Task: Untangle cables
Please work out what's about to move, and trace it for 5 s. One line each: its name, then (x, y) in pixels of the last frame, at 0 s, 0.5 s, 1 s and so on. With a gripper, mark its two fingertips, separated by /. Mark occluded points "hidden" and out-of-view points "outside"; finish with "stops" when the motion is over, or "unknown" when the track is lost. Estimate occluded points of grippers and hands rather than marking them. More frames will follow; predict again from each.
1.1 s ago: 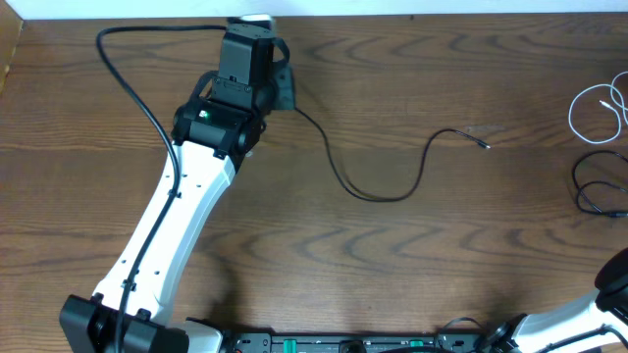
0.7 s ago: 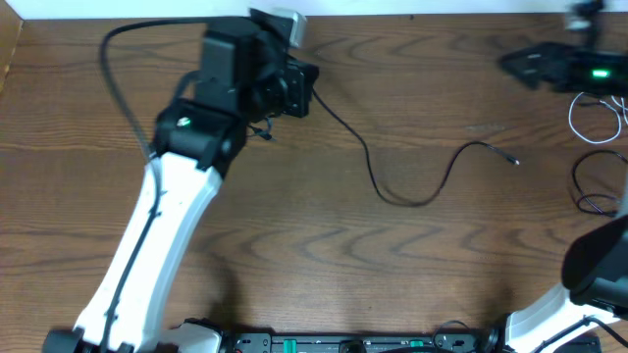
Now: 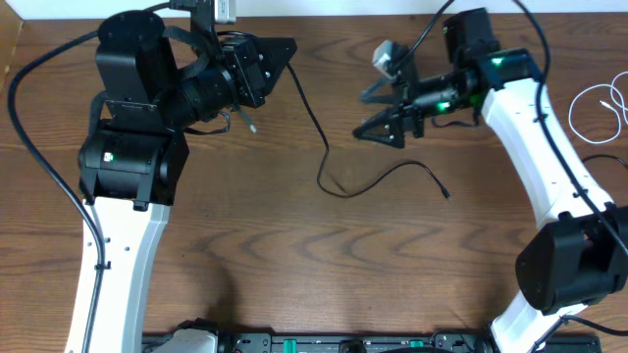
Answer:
long black cable: (336, 157) (332, 150) (366, 133) (466, 87) (557, 53) (553, 63) (545, 49) stops
looped black cable: (601, 198) (601, 202) (601, 205) (601, 206) (601, 208) (601, 211) (601, 211) (601, 211) (601, 211) (601, 211) hidden
robot's left gripper: (292, 43)/(294, 43) (294, 43)/(295, 43) (279, 53)/(288, 52) (248, 71)/(262, 66) (249, 73)/(263, 68) (252, 73)/(266, 68) (262, 76)/(278, 74) (244, 109)/(292, 106) stops
robot's right gripper: (353, 133)/(358, 101) (320, 162)/(315, 130) (330, 97)/(330, 97) outside outside outside outside (441, 86)/(491, 92) (411, 117)/(461, 116) (420, 96)/(476, 90) (426, 127)/(483, 109)

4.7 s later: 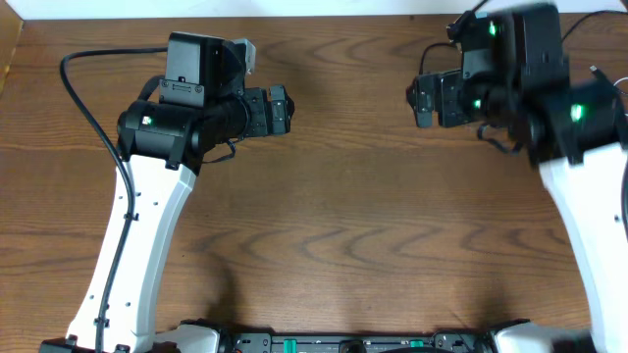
robot's left gripper: (244, 109)/(292, 106) (244, 109)/(292, 106) (244, 109)/(292, 106) (244, 109)/(292, 106) (244, 109)/(292, 106) (228, 106)/(279, 104) (203, 121)/(258, 126) (197, 181)/(249, 188) (198, 198)/(247, 204) stops
robot's right gripper: (410, 94)/(467, 82) (444, 160)/(503, 143) (445, 200)/(500, 186) (442, 206)/(496, 193) stops

